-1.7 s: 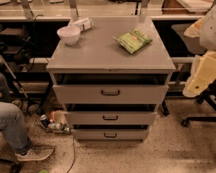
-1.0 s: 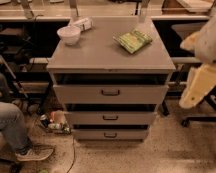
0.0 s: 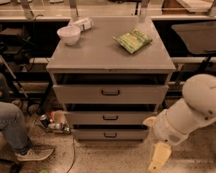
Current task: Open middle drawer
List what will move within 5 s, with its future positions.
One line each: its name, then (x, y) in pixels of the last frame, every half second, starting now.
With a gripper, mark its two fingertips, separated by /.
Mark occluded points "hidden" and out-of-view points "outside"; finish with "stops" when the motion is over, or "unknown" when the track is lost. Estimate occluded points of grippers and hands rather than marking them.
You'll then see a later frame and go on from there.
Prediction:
robot gripper: (143, 123)/(152, 171) (135, 133)/(147, 172) (130, 138)/(141, 172) (127, 142)/(135, 172) (123, 146)/(129, 172) (123, 142)/(128, 172) (124, 130)/(126, 164) (125, 122)/(126, 155) (125, 120)/(126, 154) (123, 110)/(125, 142) (123, 106)/(125, 135)

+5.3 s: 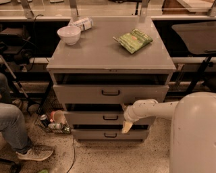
grey drawer with black handle: (110, 115) (110, 115) (110, 116) (110, 120) (110, 122) (110, 123) (110, 125) (110, 128) (110, 129) (110, 130) (110, 131)
robot gripper: (122, 104)/(124, 132) (123, 108)/(125, 126) (128, 111)/(128, 121) (129, 120)/(129, 128) (129, 124)/(129, 131) (130, 126)/(130, 133) (132, 130)/(132, 137) (136, 134)/(135, 142) (137, 137)/(136, 145) (138, 139)/(137, 147) (138, 141)/(137, 149)

